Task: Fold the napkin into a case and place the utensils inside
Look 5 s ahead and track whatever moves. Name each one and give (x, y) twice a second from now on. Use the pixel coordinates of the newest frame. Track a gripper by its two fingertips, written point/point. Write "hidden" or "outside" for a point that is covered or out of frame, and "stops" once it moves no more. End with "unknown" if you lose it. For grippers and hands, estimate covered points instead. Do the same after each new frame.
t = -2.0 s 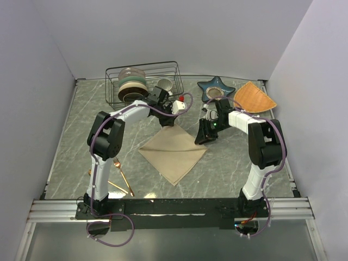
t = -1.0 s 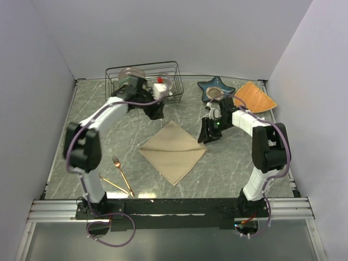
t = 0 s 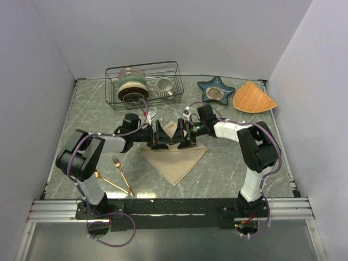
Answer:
robot's left gripper: (168, 147)/(174, 143) (161, 148)/(166, 140) (155, 147)/(160, 140) (150, 131)/(154, 131) (164, 124)/(168, 125) (168, 122)/(172, 124) (171, 124)/(173, 125) (173, 122)/(173, 122) (173, 122)/(173, 122) (165, 122)/(174, 126) (164, 145)/(170, 143)
robot's right gripper: (170, 143)/(178, 147) (178, 141)/(185, 147) (182, 142)/(188, 147) (187, 138)/(192, 140) (189, 139)/(193, 140) (189, 139)/(193, 141) (189, 140)/(193, 141) (188, 140)/(192, 141) (184, 143)/(188, 144) (183, 145)/(187, 147) (175, 139)/(179, 141)

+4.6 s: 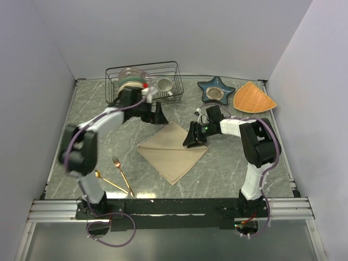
robot's left gripper: (159, 120)/(169, 123) (165, 150)/(171, 146) (164, 146)/(169, 140) (156, 151)/(160, 143) (148, 151)/(152, 144) (150, 153)/(155, 146) (151, 152)/(155, 147) (150, 144)/(151, 144) (150, 146)/(152, 147) (164, 126)/(169, 130) (168, 132)/(172, 135)
robot's right gripper: (183, 145)/(187, 146) (170, 143)/(175, 145) (171, 144)/(178, 149) (183, 144)/(188, 150) (187, 145)/(193, 151) (175, 147)/(181, 152) (180, 156)/(185, 161) (188, 138)/(190, 138) (193, 160)/(194, 160) (188, 157)/(191, 158) (187, 134)/(194, 135)

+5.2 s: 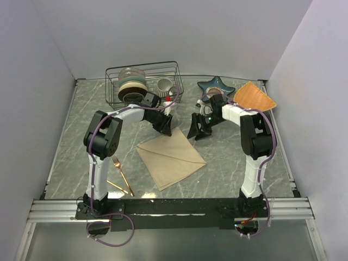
beige cloth napkin: (171, 158) (170, 158) (166, 164) (166, 166) (166, 167) (165, 168) (165, 168) (164, 167) stops
robot's left gripper: (169, 133)/(171, 135) (168, 135)/(169, 136) (158, 143)/(159, 143) (148, 136)/(155, 136) (150, 134)/(157, 135) (154, 135)/(159, 135) (157, 139)/(159, 139) (156, 139)/(156, 139) (155, 139)/(155, 139) stops
robot's right gripper: (188, 138)/(195, 139) (189, 141)/(197, 143) (191, 142)/(198, 143) (175, 143)/(180, 143) (173, 143)/(173, 143) (171, 143)/(171, 143) (169, 142)/(169, 142) (179, 142)/(186, 139) (183, 151)/(188, 148) (184, 153)/(188, 153) (186, 155)/(189, 154)

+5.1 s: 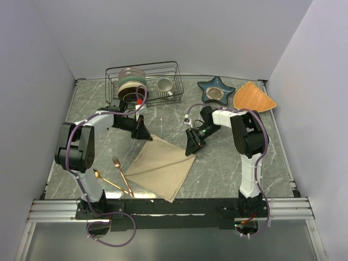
beige cloth napkin: (162, 167) (159, 166) (166, 129) (169, 124) (166, 142) (167, 148) (168, 148) stops
robot's left gripper: (152, 139)/(152, 139) (151, 137)/(151, 137) (149, 117)/(149, 117) (151, 123)/(151, 124) (150, 165)/(150, 165) (148, 168)/(145, 178) (133, 132)/(136, 137) (147, 148)/(150, 156) (159, 165)/(160, 175) (159, 172)/(159, 174) (165, 169)/(165, 169)
robot's right gripper: (186, 155)/(189, 155) (189, 156)/(189, 156) (195, 124)/(195, 124) (198, 111)/(198, 111) (193, 149)/(193, 149) (198, 163)/(198, 151) (196, 149)/(200, 135) (197, 147)/(204, 142) (197, 153)/(204, 152) (196, 152)/(203, 154) (194, 152)/(200, 154)

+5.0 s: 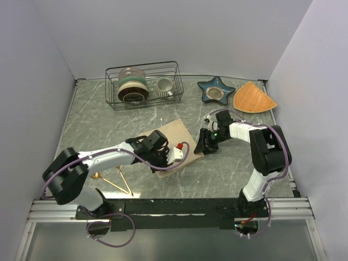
beige cloth napkin: (170, 148) (171, 148) (172, 150) (172, 150) (172, 151) (172, 152) (172, 152) (173, 152) (174, 153) (176, 157) (176, 160)
robot's left gripper: (165, 170)/(165, 170) (157, 167)/(159, 174) (150, 129)/(154, 130) (147, 143)/(150, 139) (145, 139)/(149, 136) (136, 135)/(141, 131) (142, 139)/(147, 136) (145, 137)/(146, 136) (150, 140)/(150, 140) (151, 151)/(151, 151) (154, 162)/(154, 162)
robot's right gripper: (194, 152)/(200, 154) (200, 157)/(200, 157) (200, 150)/(209, 152) (191, 154)/(195, 156) (193, 165)/(195, 165) (188, 149)/(190, 149) (186, 157)/(189, 157) (187, 158)/(189, 158) (193, 149)/(196, 149) (196, 142)/(199, 143) (196, 140)/(199, 141)

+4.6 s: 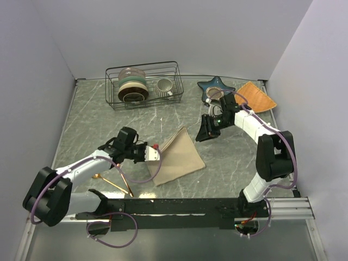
beige cloth napkin: (176, 158) (175, 160) (175, 163) (175, 165) (175, 165) (175, 165) (178, 162) stops
robot's left gripper: (153, 155)/(153, 155) (153, 164)/(153, 165) (153, 167)/(153, 167) (153, 167)/(152, 168) (150, 170)/(150, 170) (149, 168)/(145, 176) (147, 153)/(147, 161) (162, 151)/(163, 159) (163, 158)/(165, 166) (175, 154)/(177, 163) (179, 155)/(180, 160)
robot's right gripper: (196, 140)/(199, 140) (194, 141)/(197, 141) (181, 144)/(185, 144) (181, 144)/(185, 144) (183, 145)/(187, 145) (184, 149)/(188, 149) (189, 147)/(193, 147) (191, 146)/(196, 147) (193, 151)/(198, 152) (197, 158)/(199, 159) (198, 161)/(199, 161)

